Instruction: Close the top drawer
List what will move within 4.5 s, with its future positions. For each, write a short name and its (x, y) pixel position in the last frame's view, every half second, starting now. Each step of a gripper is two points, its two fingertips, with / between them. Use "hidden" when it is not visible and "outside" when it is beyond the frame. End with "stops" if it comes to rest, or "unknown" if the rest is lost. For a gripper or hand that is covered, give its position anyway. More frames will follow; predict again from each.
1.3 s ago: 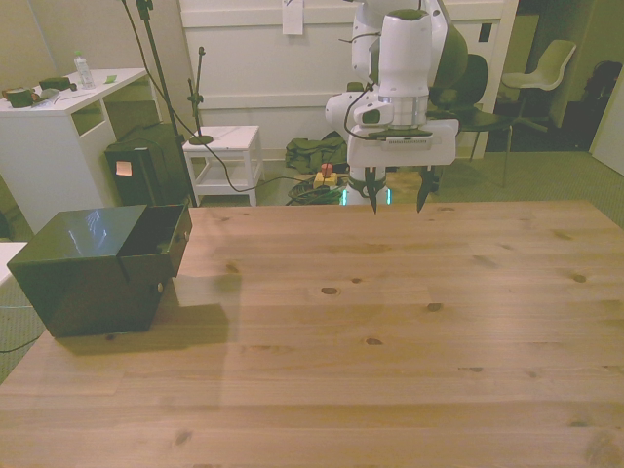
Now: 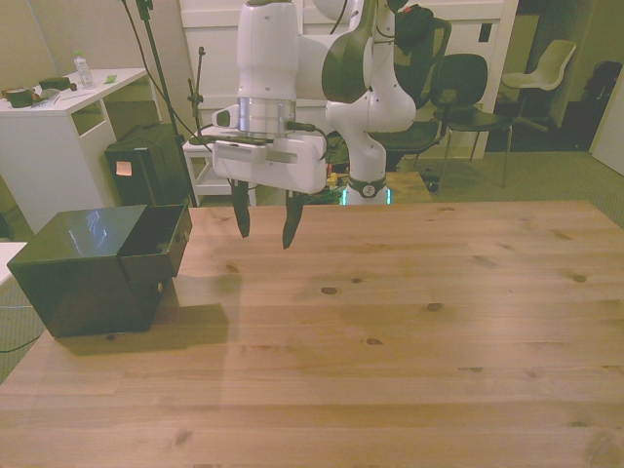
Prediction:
black top drawer: (142, 241) (142, 241) (142, 241) (142, 241) (142, 241) (142, 241) (136, 241) (125, 241) (112, 241) (99, 242)
gripper: (252, 233)/(290, 243) (206, 228)/(235, 242) (205, 226)/(233, 239) (222, 215)/(249, 225) (211, 219)/(226, 229) (202, 228)/(206, 232) (188, 226)/(188, 226) (172, 222)/(172, 222) (155, 219)/(155, 219) (154, 223)/(154, 223)

